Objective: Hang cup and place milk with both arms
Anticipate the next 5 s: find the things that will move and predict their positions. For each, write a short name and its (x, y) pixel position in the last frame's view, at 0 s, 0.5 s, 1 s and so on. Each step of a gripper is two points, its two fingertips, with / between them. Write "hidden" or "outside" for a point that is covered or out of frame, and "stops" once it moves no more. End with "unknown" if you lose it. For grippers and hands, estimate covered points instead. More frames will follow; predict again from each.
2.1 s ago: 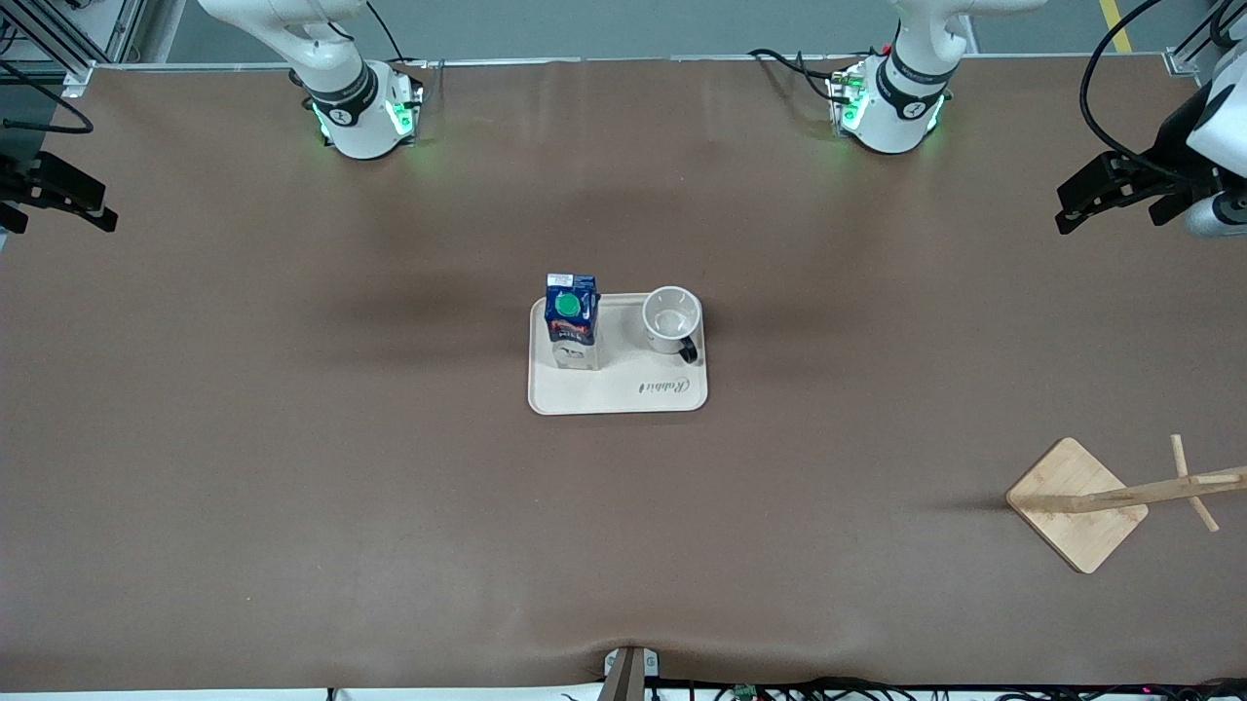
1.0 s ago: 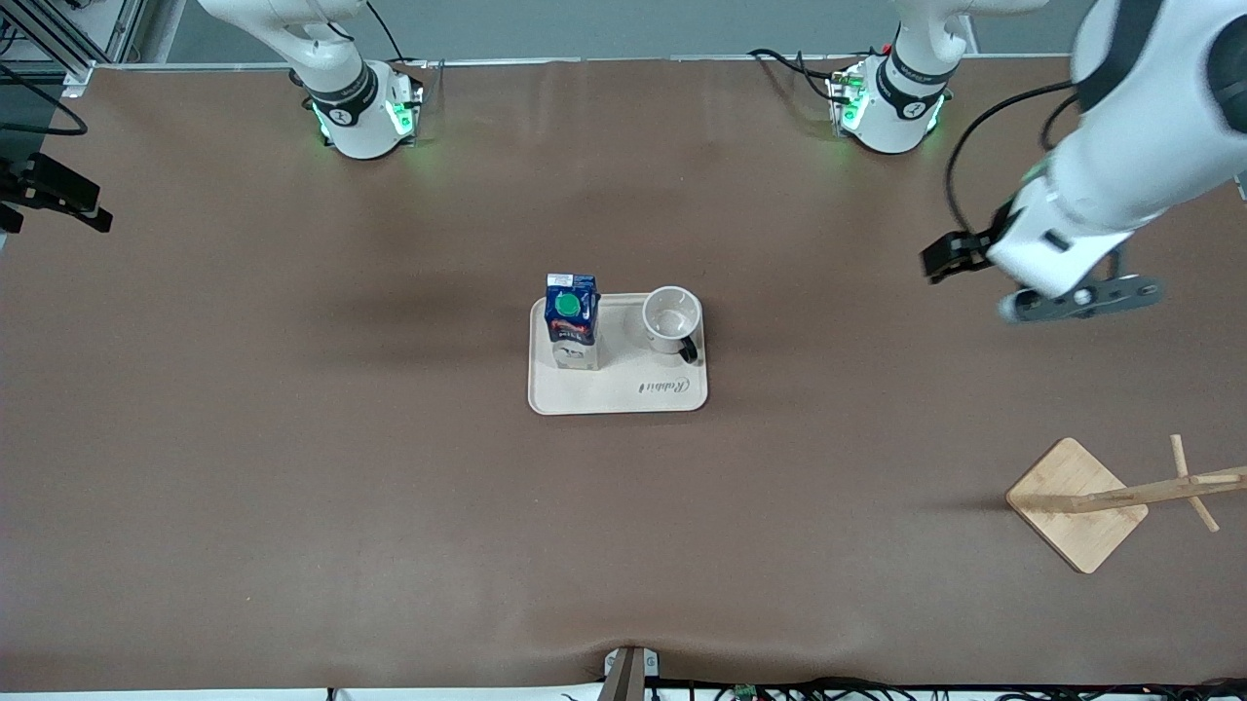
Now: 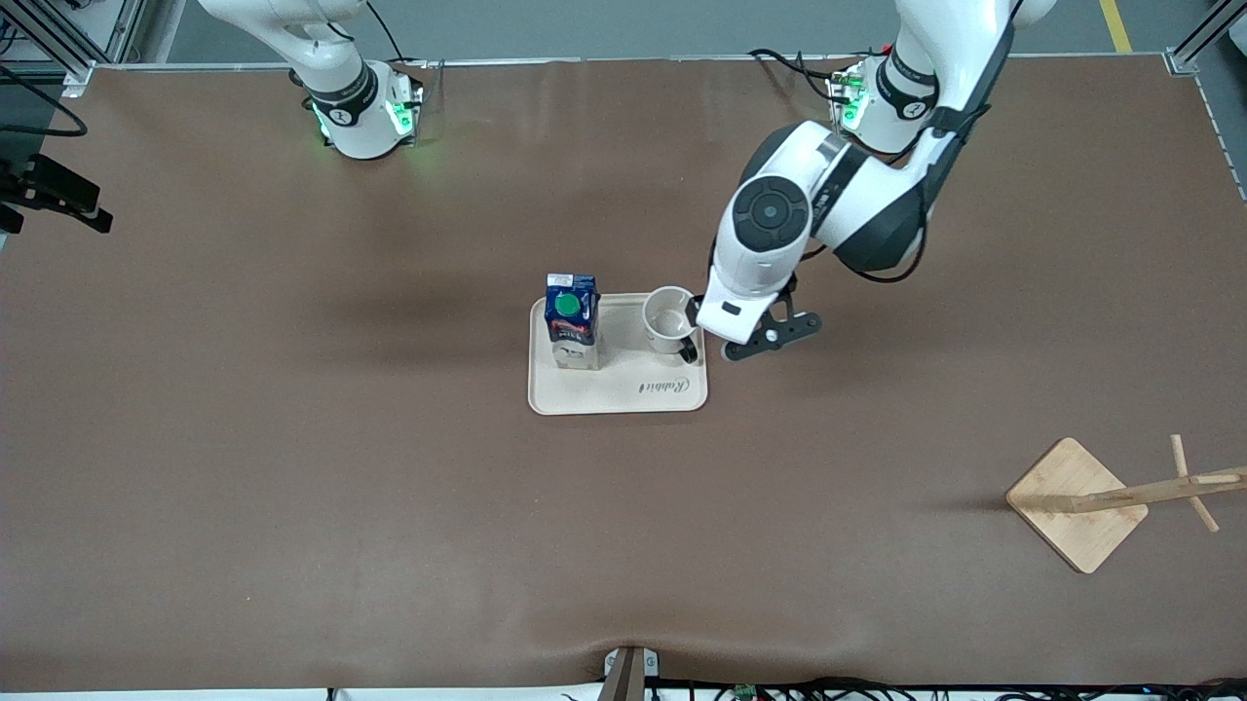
white smiley mug: (672, 321) (672, 321) (672, 322) (681, 325) (752, 335) (824, 345) (918, 358) (1060, 380) (1132, 407) (1143, 424) (1155, 438)
robot's left gripper: (708, 317)/(763, 297) (680, 307)/(727, 286) (678, 310)/(708, 295) (688, 310)/(691, 308) (686, 322)/(689, 320) (777, 330)/(781, 329) (948, 350)/(952, 350) (1102, 366)/(1107, 366) (1165, 399)/(1170, 398) (1175, 420)/(1179, 418) (1182, 427)/(1186, 426)
robot's right gripper: (23, 225)/(106, 225) (30, 233)/(112, 233) (28, 234)/(111, 233) (26, 233)/(109, 233) (28, 233)/(111, 232) (31, 234)/(113, 233) (32, 235)/(115, 233) (56, 256)/(137, 253) (125, 315)/(197, 311) (157, 312)/(224, 306) (327, 301)/(388, 298)

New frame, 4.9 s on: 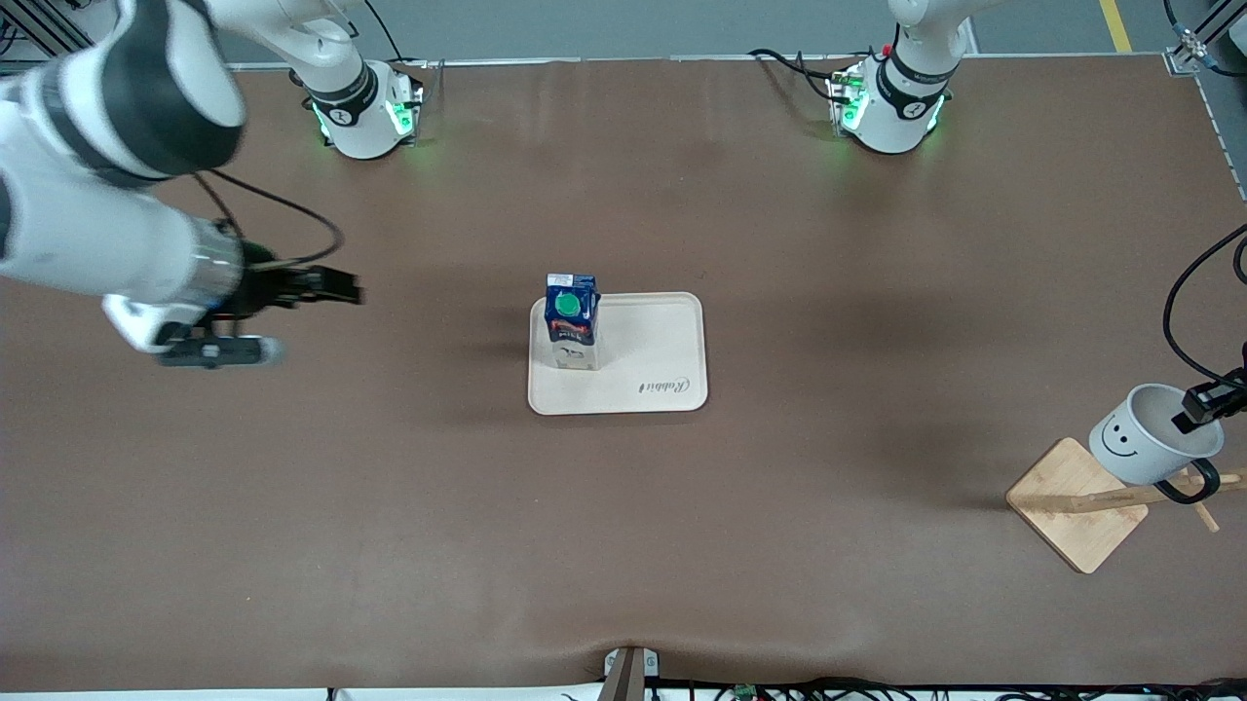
white smiley mug: (1153, 438) (1157, 440) (1159, 461) (1170, 495) (1171, 499) (1167, 489) (1165, 482) stops
blue and white milk carton: (571, 321) (571, 321) (571, 321) (571, 322) (566, 323) (505, 323) (355, 330) (253, 333) (272, 328) (275, 324) (279, 319)
robot's left gripper: (1183, 426)/(1187, 425) (1187, 427)/(1191, 426) (1175, 432)/(1191, 427) (1146, 439)/(1204, 425) (1094, 389)/(1161, 377) (1094, 333)/(1171, 319) (1126, 297)/(1214, 283) (1121, 267)/(1213, 255) (1086, 239)/(1178, 230) (1074, 229)/(1165, 220) (1070, 225)/(1159, 216)
robot's right gripper: (290, 301)/(352, 297) (482, 303)/(542, 303) (532, 307)/(590, 308) (534, 310)/(591, 310) (546, 309)/(591, 310) (484, 303)/(529, 310) (278, 312)/(322, 317) (208, 323)/(245, 323) (232, 318)/(268, 316) (217, 317)/(269, 315) (135, 331)/(203, 326)

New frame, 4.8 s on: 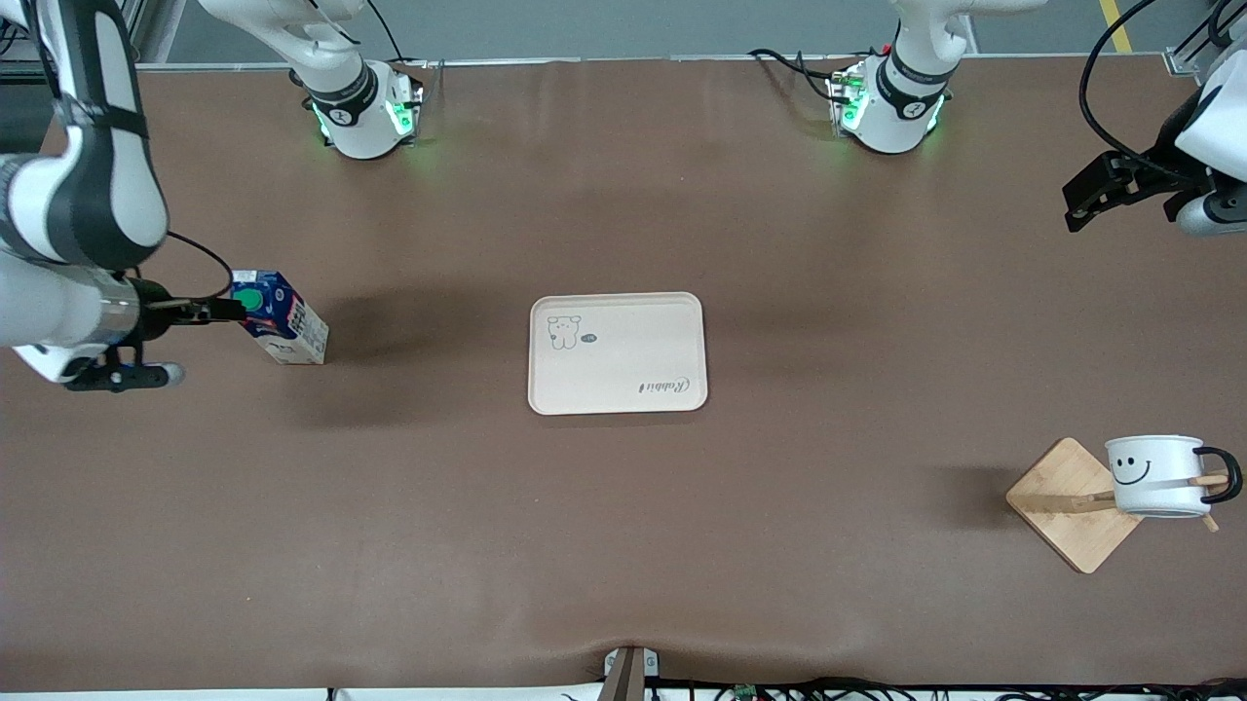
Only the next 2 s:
robot's left gripper: (1073, 225)/(1163, 215) (1055, 223)/(1141, 216) stops
robot's right gripper: (179, 317)/(239, 313) (34, 334)/(119, 329) (13, 229)/(98, 225) (51, 206)/(128, 202) (30, 204)/(115, 201)

